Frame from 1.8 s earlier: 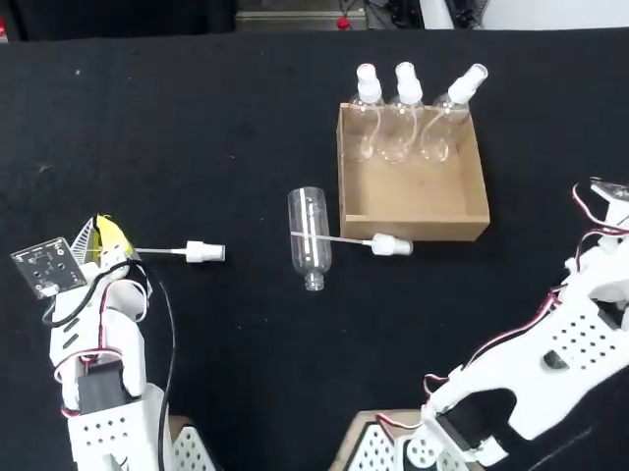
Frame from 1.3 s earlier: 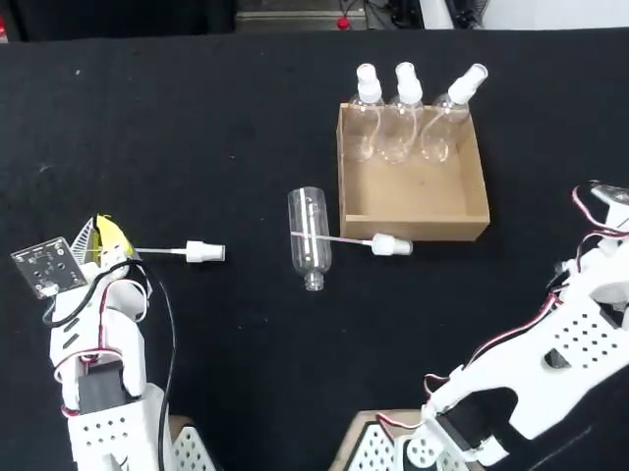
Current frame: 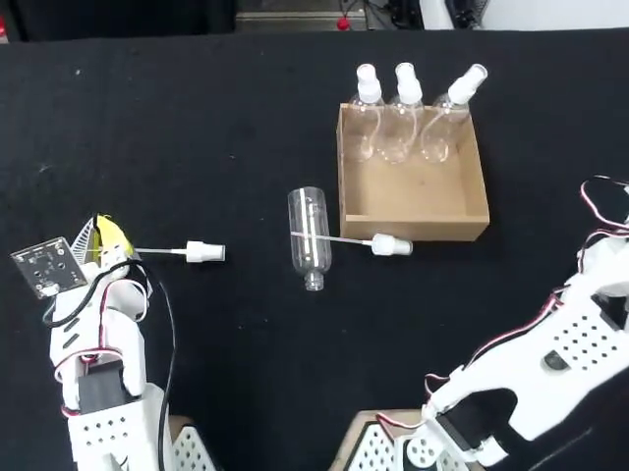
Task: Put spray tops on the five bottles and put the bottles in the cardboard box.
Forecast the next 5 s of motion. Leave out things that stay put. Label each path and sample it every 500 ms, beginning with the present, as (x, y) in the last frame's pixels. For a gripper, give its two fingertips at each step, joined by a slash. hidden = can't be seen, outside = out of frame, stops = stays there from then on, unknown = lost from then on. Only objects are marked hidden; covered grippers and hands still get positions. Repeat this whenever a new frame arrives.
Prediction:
clear plastic bottle: (586, 326) (585, 322) (593, 297) hidden hidden (586, 234) (575, 248) (579, 262) stops
right gripper: (579, 307)/(608, 333) (578, 302)/(607, 328) (586, 274)/(617, 297) (594, 238)/(625, 262) (587, 209)/(621, 230) (567, 214)/(604, 236) (555, 229)/(593, 251) (555, 244)/(597, 269) (559, 243)/(618, 282) (566, 239)/(627, 287) (571, 239)/(627, 293)

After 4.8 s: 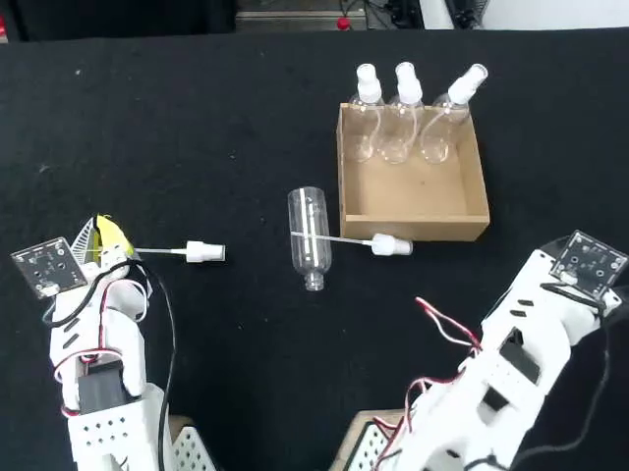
right gripper: (571, 235)/(627, 287) (570, 245)/(627, 302) (568, 240)/(627, 291) (566, 235)/(627, 279) (561, 236)/(627, 280) (555, 239)/(626, 284) (542, 252)/(607, 296) (555, 237)/(622, 279) (556, 233)/(625, 274) stops

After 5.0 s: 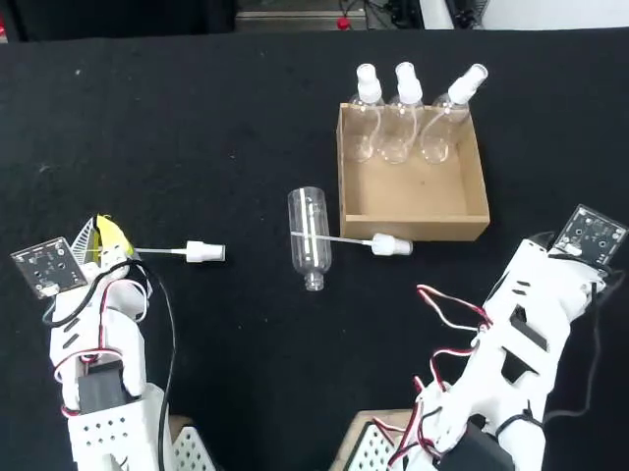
clear plastic bottle: hidden hidden hidden hidden hidden (552, 226) (373, 217) (293, 230) (270, 245) (274, 253) (281, 259)
left gripper: (93, 218)/(100, 215) (93, 218)/(100, 215) (93, 218)/(100, 215) (93, 218)/(100, 215) (93, 218)/(100, 215) (93, 218)/(100, 215) (93, 218)/(100, 215) (95, 217)/(101, 215) (124, 225)/(137, 221) (147, 239)/(166, 238) (164, 248)/(186, 253)
right gripper: (555, 232)/(624, 273) (552, 232)/(620, 273) (548, 233)/(616, 273) (544, 227)/(604, 260) (539, 218)/(591, 243) (535, 210)/(577, 227) (351, 207)/(389, 196) (270, 230)/(307, 205) (245, 248)/(283, 218) (247, 257)/(285, 225) (253, 262)/(290, 230)

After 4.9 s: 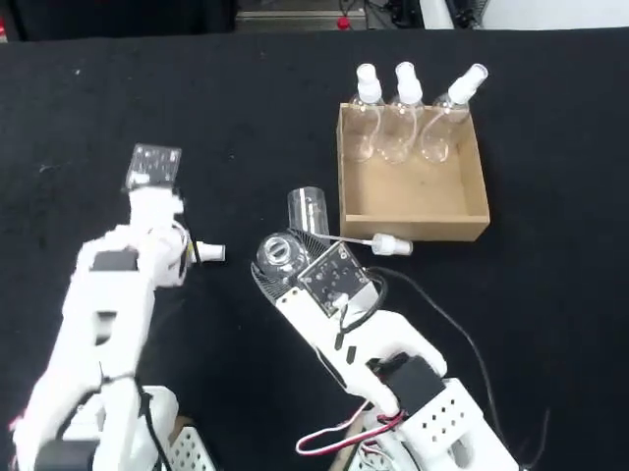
white spray top with tube: (177, 252) (177, 252) (177, 252) (177, 252) (177, 252) (177, 252) (177, 252) (161, 253) (142, 255) (136, 260) (140, 267)
left gripper: (163, 252)/(187, 254) (165, 233)/(184, 247) (163, 229)/(183, 246) (159, 217)/(179, 236) (173, 228)/(187, 254) (187, 238)/(195, 271) (200, 243)/(205, 276) (184, 243)/(189, 271) (160, 241)/(166, 264) (152, 245)/(159, 268) (155, 253)/(162, 278)

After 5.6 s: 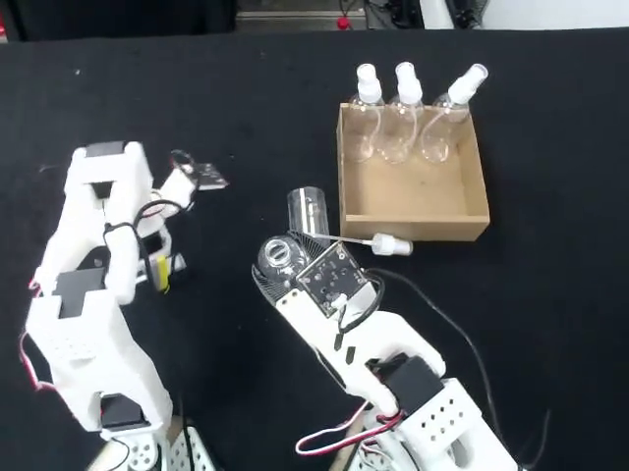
white spray top with tube: (145, 276) (147, 282) (148, 286) (145, 275) (188, 216) (231, 158) (268, 129) (291, 143) (286, 149) (274, 160) (278, 184)
left gripper: (159, 262)/(165, 291) (170, 264)/(177, 292) (166, 274)/(171, 298) (162, 261)/(167, 283) (197, 191)/(214, 208) (231, 121)/(260, 133) (262, 84)/(298, 94) (286, 98)/(320, 108) (281, 107)/(313, 118) (268, 120)/(301, 130) (273, 150)/(302, 160)

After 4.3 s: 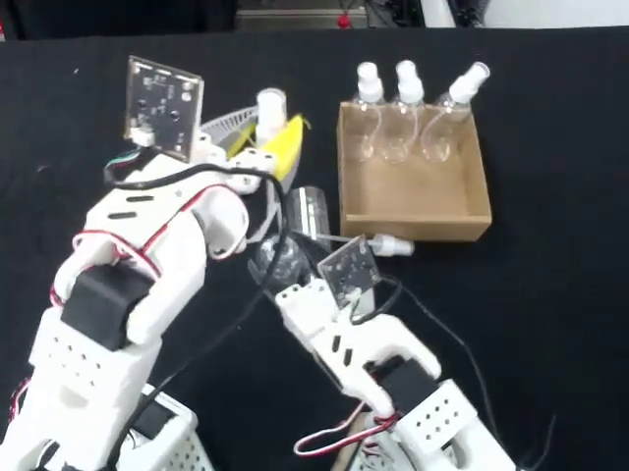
clear plastic bottle: (280, 263) (280, 263) (280, 263) (280, 263) (280, 263) (280, 263) (280, 263) (281, 266) (300, 267) (356, 214) (374, 167)
white spray top with tube: (272, 148) (277, 177) (278, 194) (280, 213) (281, 227) (280, 247) (281, 247) (282, 249) (297, 247) (357, 192) (380, 149)
left gripper: (265, 105)/(300, 116) (272, 141)/(303, 150) (275, 164)/(302, 174) (276, 186)/(304, 196) (275, 196)/(308, 208) (251, 195)/(300, 210) (165, 190)/(215, 194) (156, 204)/(203, 203) (160, 216)/(205, 216) stops
right gripper: (250, 259)/(290, 232) (250, 259)/(290, 232) (250, 259)/(290, 232) (250, 259)/(290, 232) (250, 259)/(290, 232) (250, 259)/(290, 232) (250, 259)/(290, 232) (251, 262)/(291, 235) (270, 261)/(312, 236) (325, 199)/(375, 183) (333, 146)/(403, 139)

